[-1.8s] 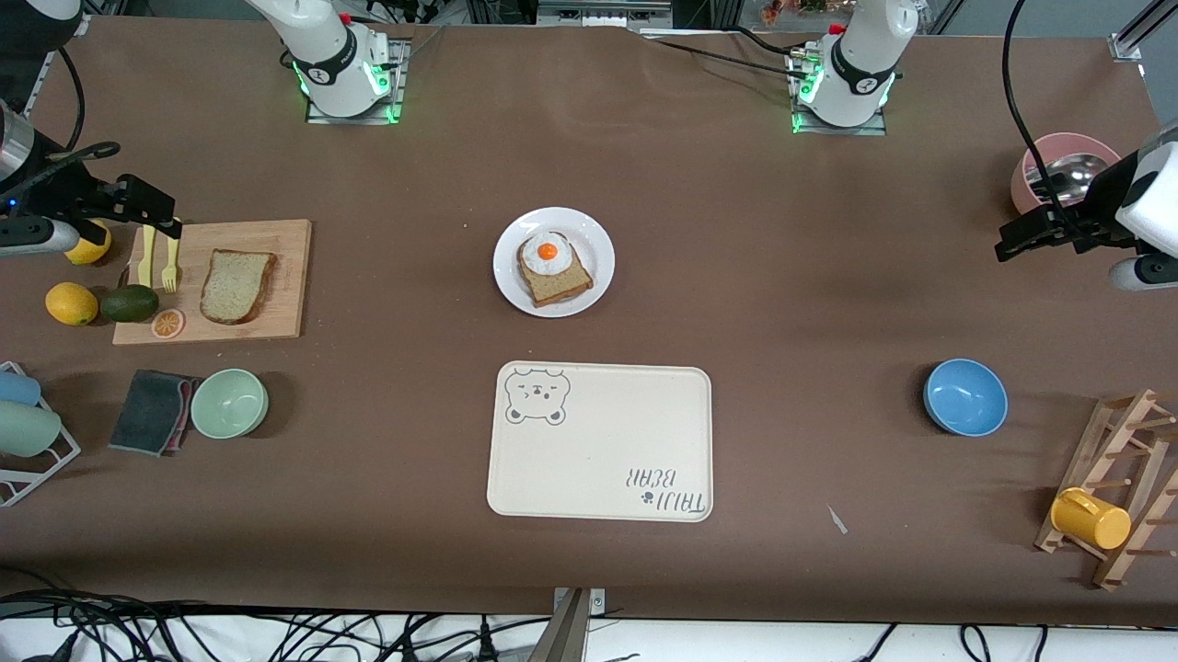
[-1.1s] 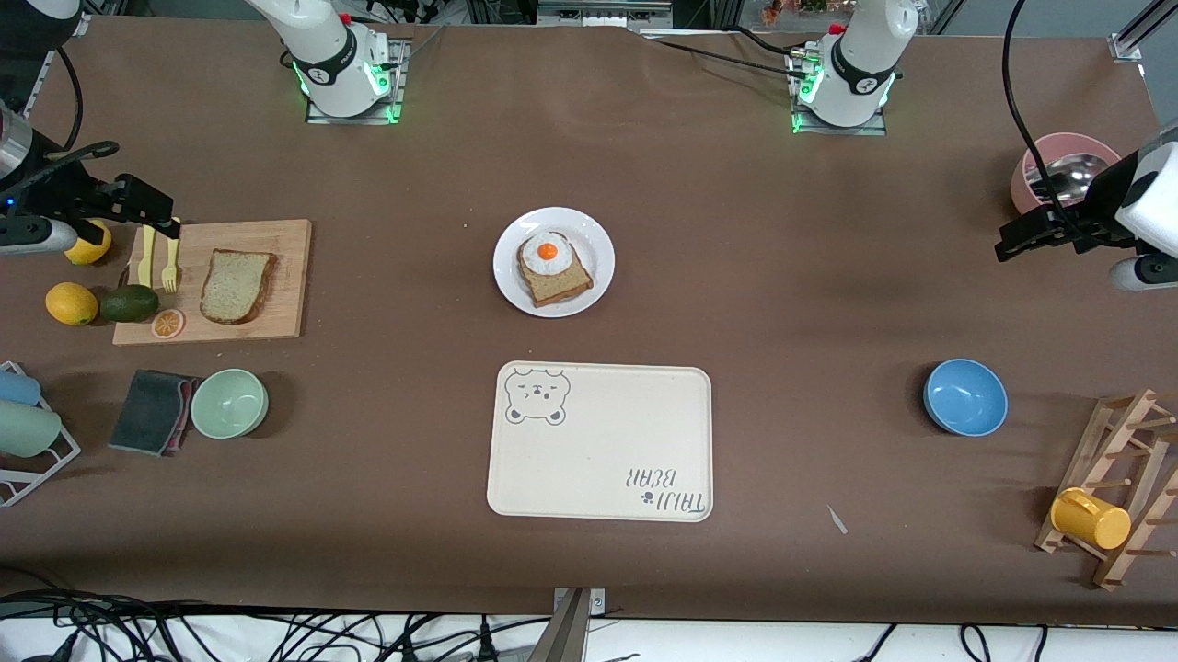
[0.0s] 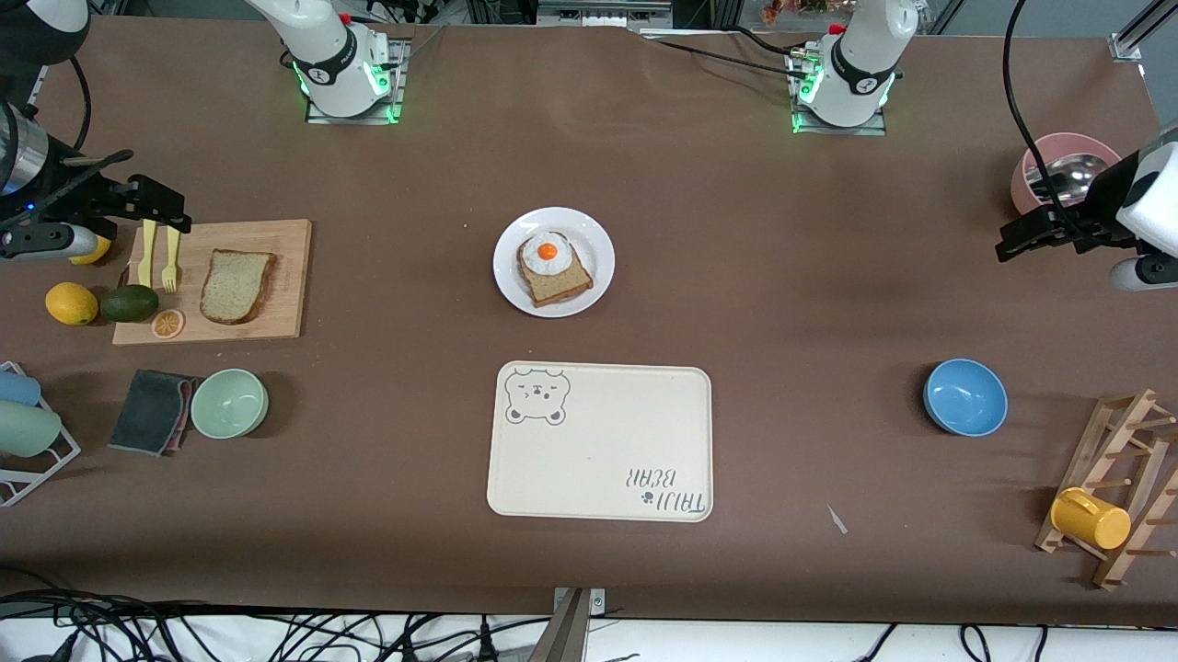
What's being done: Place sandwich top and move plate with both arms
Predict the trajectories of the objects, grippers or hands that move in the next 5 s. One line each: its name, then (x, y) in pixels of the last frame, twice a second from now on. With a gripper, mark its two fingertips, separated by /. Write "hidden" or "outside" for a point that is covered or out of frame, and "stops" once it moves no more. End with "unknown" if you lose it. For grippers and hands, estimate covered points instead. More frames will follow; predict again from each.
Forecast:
robot's right gripper: (117, 232)/(185, 227) (132, 245)/(197, 240) (132, 253)/(201, 249) (178, 273)/(242, 276) (222, 286)/(272, 290) (238, 295)/(270, 298) (239, 293)/(263, 296) (250, 294)/(253, 294) (239, 296)/(241, 296) (282, 293)/(285, 293) (406, 271)/(409, 271)

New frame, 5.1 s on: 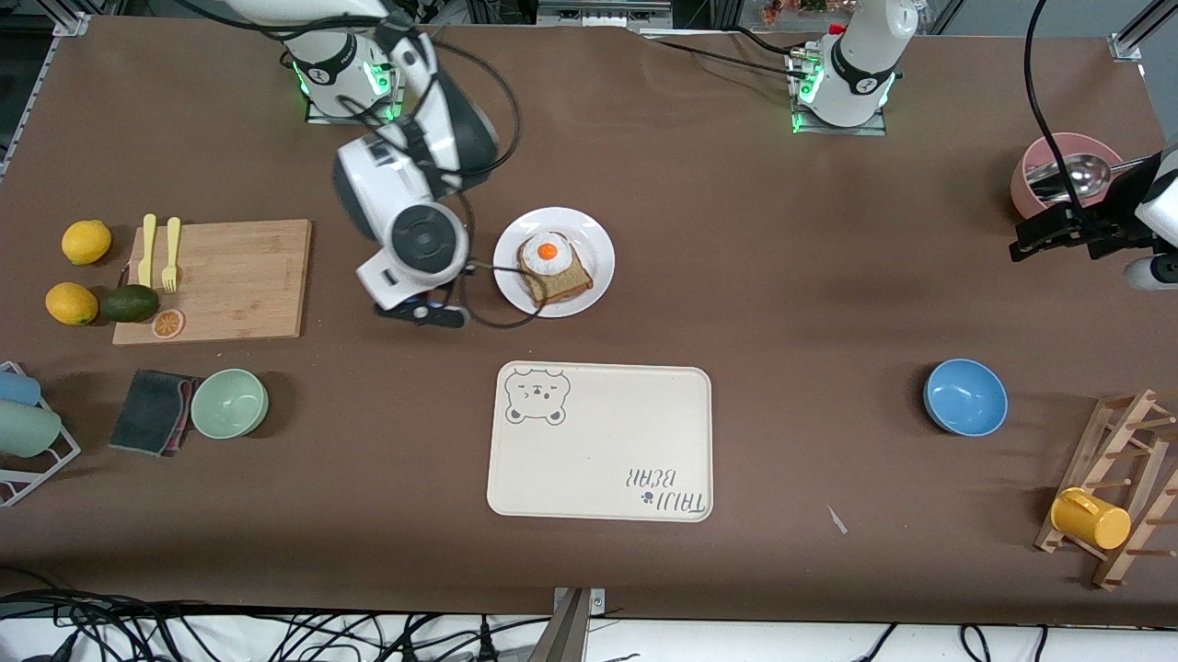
robot's right gripper: (434, 263)/(437, 263) (531, 246)/(534, 247) (563, 256)/(565, 257) (550, 265)/(575, 270) (502, 288)/(555, 295) (365, 310)/(426, 306) (219, 303)/(284, 293) (116, 251)/(185, 246) (102, 215)/(172, 212) (96, 219)/(167, 218) (97, 223)/(167, 222)

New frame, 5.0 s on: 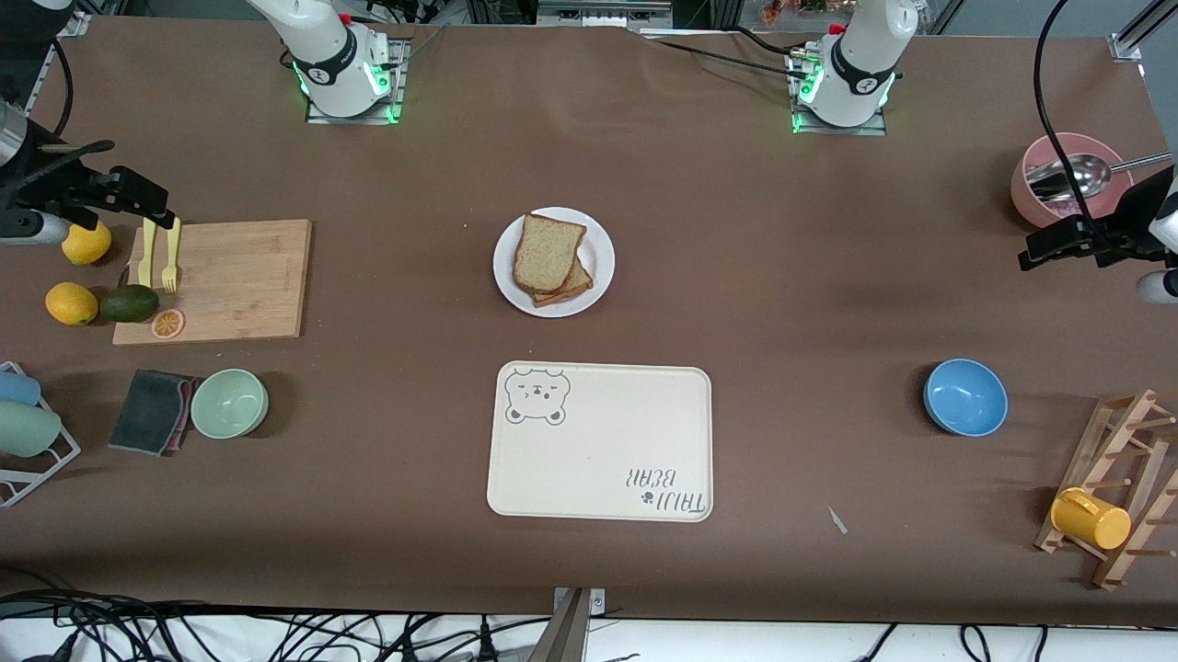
robot's left gripper: (1023, 263)/(1094, 260) (988, 287)/(1055, 286) (932, 305)/(994, 307) (876, 315)/(930, 318) (806, 323)/(853, 326) (733, 308)/(772, 308) (696, 292)/(728, 298) (649, 278)/(677, 286) (616, 273)/(639, 283) (599, 267)/(619, 277) (595, 266)/(614, 276)
robot's right gripper: (97, 223)/(167, 222) (95, 225)/(165, 224) (63, 240)/(134, 242) (49, 246)/(121, 250) (39, 226)/(112, 231) (42, 207)/(114, 212) (30, 209)/(102, 216) (34, 216)/(106, 222) stops

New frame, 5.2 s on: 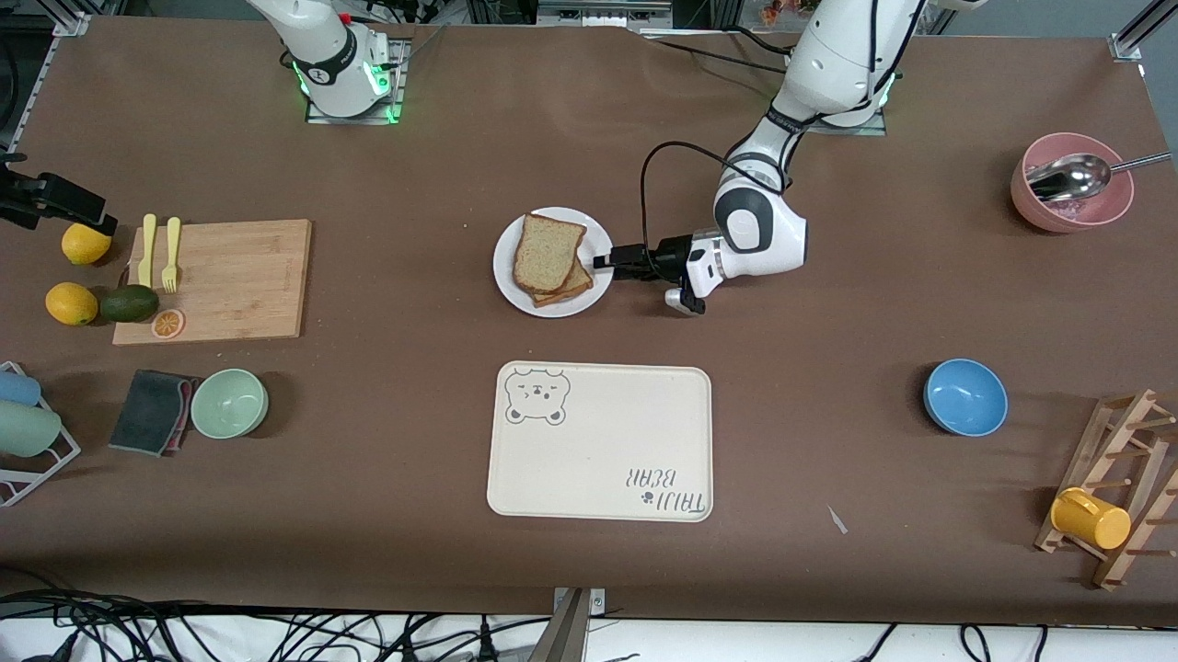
top bread slice: (548, 252) (548, 252) (548, 252) (548, 252) (548, 252) (548, 252) (547, 251) (547, 250) (546, 252) (545, 256) (550, 282)
white plate: (554, 261) (554, 261) (554, 261) (554, 261) (554, 261) (554, 261) (554, 261) (554, 261) (553, 262) (552, 266) (556, 292)
bread slice with fried egg: (554, 269) (554, 269) (554, 269) (554, 269) (554, 269) (554, 269) (554, 269) (554, 269) (554, 270) (553, 273) (558, 300)
robot's left gripper: (593, 264)/(612, 274) (592, 259)/(611, 273) (587, 255)/(602, 266) (590, 256)/(598, 262) (593, 256)/(598, 260) (593, 257)/(597, 260) (594, 258)/(595, 259) (594, 258)/(595, 259) (594, 259)/(595, 259) (591, 259)/(592, 260) (591, 277)/(592, 278)

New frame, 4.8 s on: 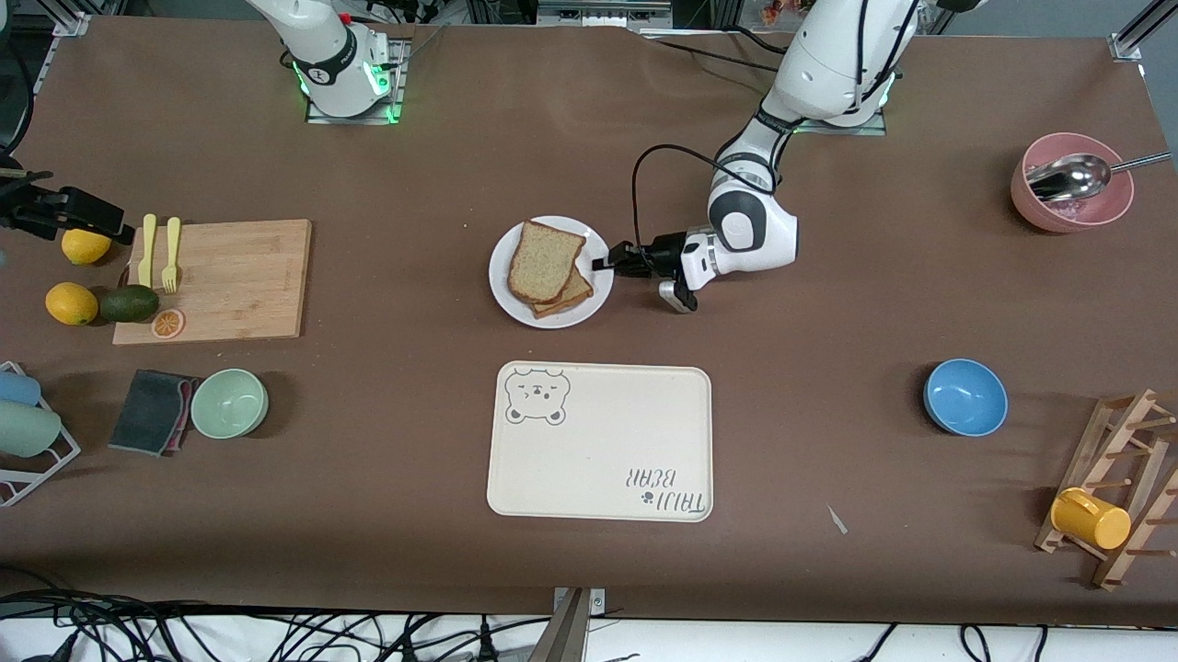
top bread slice: (545, 261) (559, 315) (579, 370) (597, 412) (602, 427) stops
white plate: (550, 272) (564, 323) (586, 375) (606, 414) (611, 428) stops
bread slice with fried egg: (552, 279) (568, 332) (591, 384) (611, 424) (615, 440) stops
robot's left gripper: (591, 266)/(592, 267) (605, 311)/(606, 312) (624, 356)/(625, 356) (647, 397)/(647, 397) (647, 404)/(647, 404) (644, 406)/(646, 406) (640, 410)/(651, 408) (674, 408)/(697, 411) (738, 380)/(772, 392) (791, 323)/(836, 337) (862, 276)/(918, 291)
robot's right gripper: (57, 233)/(128, 237) (59, 233)/(130, 237) (60, 233)/(130, 237) (60, 233)/(130, 237) (60, 233)/(130, 237) (60, 233)/(130, 237) (89, 235)/(160, 233) (83, 234)/(154, 234) (76, 234)/(146, 234) (64, 235)/(136, 236) (63, 235)/(135, 236)

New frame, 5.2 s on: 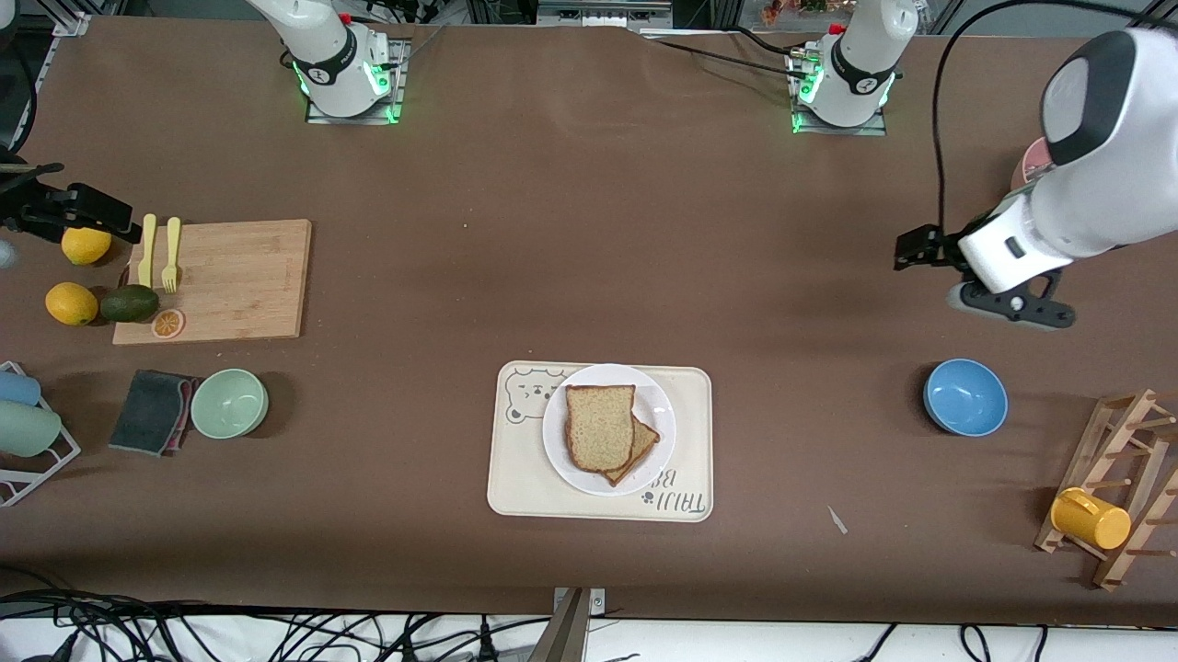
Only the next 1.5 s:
robot's left gripper: (897, 264)/(959, 280) (946, 259)/(1017, 273) (960, 257)/(1034, 271) (978, 246)/(1050, 256)

